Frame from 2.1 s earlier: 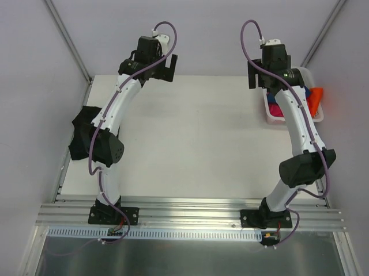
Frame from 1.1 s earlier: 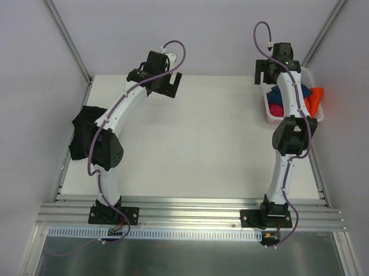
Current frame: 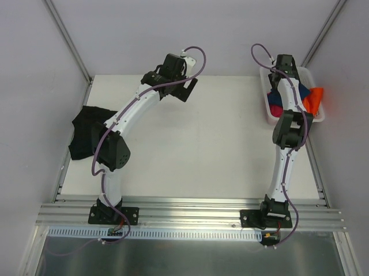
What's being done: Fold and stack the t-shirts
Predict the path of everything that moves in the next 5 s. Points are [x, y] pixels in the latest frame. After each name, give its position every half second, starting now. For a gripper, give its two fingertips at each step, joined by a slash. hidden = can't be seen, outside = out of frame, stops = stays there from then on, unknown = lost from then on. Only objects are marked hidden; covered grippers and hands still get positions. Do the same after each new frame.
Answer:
navy blue t-shirt with cartoon print: [289, 93] [285, 93] [261, 71] [219, 92] [217, 130] [217, 130] [217, 130] [217, 130] [216, 130] [215, 130] [204, 112]
robot's left gripper: [167, 84]/[184, 95] [165, 83]/[183, 94] [151, 79]/[171, 85] [115, 64]/[137, 64] [117, 67]/[139, 66] [108, 66]/[130, 65] [102, 69]/[124, 67] [102, 72]/[124, 69] [98, 71]/[121, 67] [98, 73]/[121, 69] [95, 73]/[117, 69]
robot's right gripper: [283, 92]/[297, 87] [284, 89]/[284, 89] [269, 49]/[269, 49] [241, 84]/[253, 83] [223, 89]/[236, 87] [205, 130]/[215, 127] [198, 158]/[204, 149] [184, 148]/[189, 137] [188, 158]/[192, 147] [192, 148]/[192, 148] [201, 66]/[201, 66]

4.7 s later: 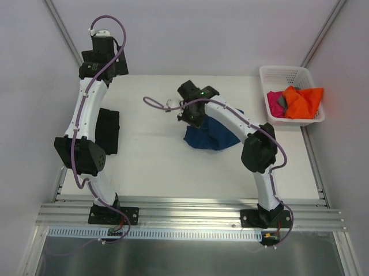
navy blue t-shirt with cartoon print: [215, 129] [194, 96] [207, 116] [211, 127] [214, 135] stops
robot's left gripper: [96, 73]/[119, 69] [95, 73]/[118, 70] [97, 76]/[119, 73] [102, 76]/[125, 74] [122, 85]/[140, 84] [173, 119]/[180, 115] [180, 119]/[185, 115] [180, 116]/[185, 113] [181, 116]/[185, 113] [179, 112]/[185, 110] [177, 114]/[182, 113]
robot's right gripper: [195, 126]/[195, 126] [191, 47]/[191, 47] [258, 66]/[259, 65] [222, 91]/[233, 83] [207, 124]/[216, 121] [210, 111]/[220, 107] [213, 113]/[223, 109] stops

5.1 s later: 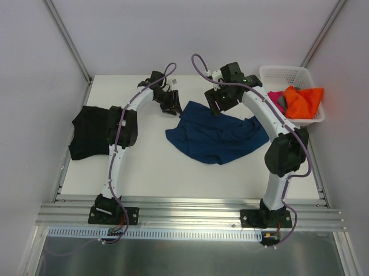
navy blue t-shirt with cartoon print: [214, 135] [214, 135] [214, 135] [196, 128] [170, 117] [159, 119] [160, 123] [159, 125] [169, 126] stops
robot's left gripper: [177, 114]/[182, 113] [180, 117]/[185, 116] [180, 118]/[180, 118] [161, 102]/[161, 102] [148, 73]/[148, 73] [148, 100]/[148, 100] [154, 113]/[155, 113] [157, 115]/[158, 115] [153, 107]/[153, 107] [154, 108]/[155, 108] [154, 113]/[155, 113]
robot's right gripper: [212, 115]/[223, 109] [214, 114]/[225, 109] [213, 114]/[224, 109] [213, 110]/[224, 105] [229, 114]/[240, 110] [212, 100]/[223, 97] [188, 103]/[196, 104] [178, 119]/[186, 122] [213, 126]/[222, 130] [199, 104]/[209, 104] [200, 114]/[209, 113]

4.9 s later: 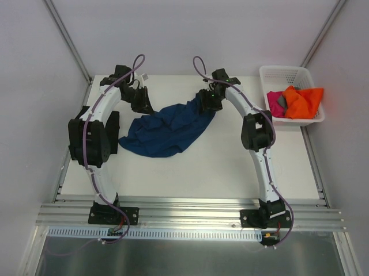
navy blue t-shirt with cartoon print: [169, 126] [174, 135] [185, 140] [186, 146] [183, 150] [183, 150] [183, 150] [183, 150] [195, 135] [199, 129] [199, 129]
robot's left gripper: [154, 113]/[154, 113] [154, 111]/[154, 111] [154, 108]/[154, 108] [152, 98]/[153, 98] [153, 99]/[153, 99] [153, 101]/[153, 100] [151, 99]/[151, 99] [150, 99]/[150, 99] [149, 99]/[150, 99] [153, 100]/[153, 100] [149, 99]/[149, 99]
robot's right gripper: [200, 114]/[209, 113] [206, 120]/[206, 120] [235, 137]/[235, 137] [227, 148]/[231, 147] [209, 122]/[219, 120] [196, 142]/[203, 138] [189, 148]/[195, 143] [191, 147]/[191, 147] [217, 120]/[217, 120] [228, 107]/[228, 107] [218, 142]/[226, 139]

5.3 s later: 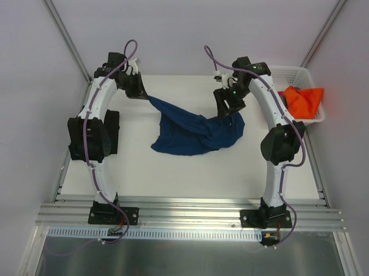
navy blue t-shirt with cartoon print: [197, 130] [197, 130] [196, 131] [196, 131] [196, 131] [196, 127] [195, 115] [195, 102] [196, 100] [202, 132] [203, 127]
robot's left gripper: [148, 98]/[149, 98] [149, 98]/[150, 98] [151, 99]/[151, 99] [153, 99]/[153, 99] [153, 99]/[154, 99] [153, 99]/[154, 99] [152, 66]/[152, 66] [136, 39]/[137, 39] [115, 42]/[116, 42] [119, 90]/[119, 90] [125, 72]/[126, 73]
robot's right gripper: [219, 119]/[229, 116] [206, 131]/[212, 127] [202, 124]/[208, 120] [200, 125]/[206, 121] [203, 123]/[206, 121] [223, 103]/[223, 103] [244, 67]/[244, 67] [282, 43]/[282, 43] [300, 67]/[300, 67] [311, 99]/[311, 99] [302, 85]/[302, 85]

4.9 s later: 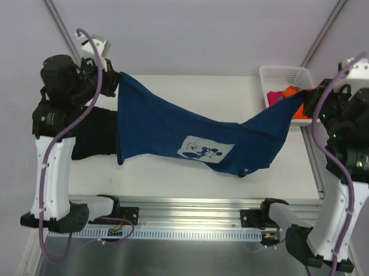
navy blue t-shirt with cartoon print: [203, 133] [203, 101] [207, 115] [212, 146] [213, 144] [200, 126] [197, 124] [195, 123] [196, 124] [205, 126] [212, 126]
robot's left gripper: [121, 73]/[122, 74] [133, 50]/[134, 50] [123, 69]/[124, 69] [95, 74]/[96, 74] [121, 73]/[121, 74] [137, 75]/[137, 76] [135, 79]/[135, 79] [132, 81]/[133, 81] [133, 84]/[134, 84] [128, 95]/[129, 95] [116, 77]/[117, 77]
robot's right gripper: [305, 90]/[305, 90] [301, 50]/[301, 50] [311, 77]/[311, 77] [357, 102]/[357, 102] [332, 59]/[332, 59] [275, 72]/[275, 72] [257, 76]/[257, 76] [251, 79]/[251, 79] [258, 83]/[258, 83] [292, 84]/[292, 84] [337, 70]/[337, 70]

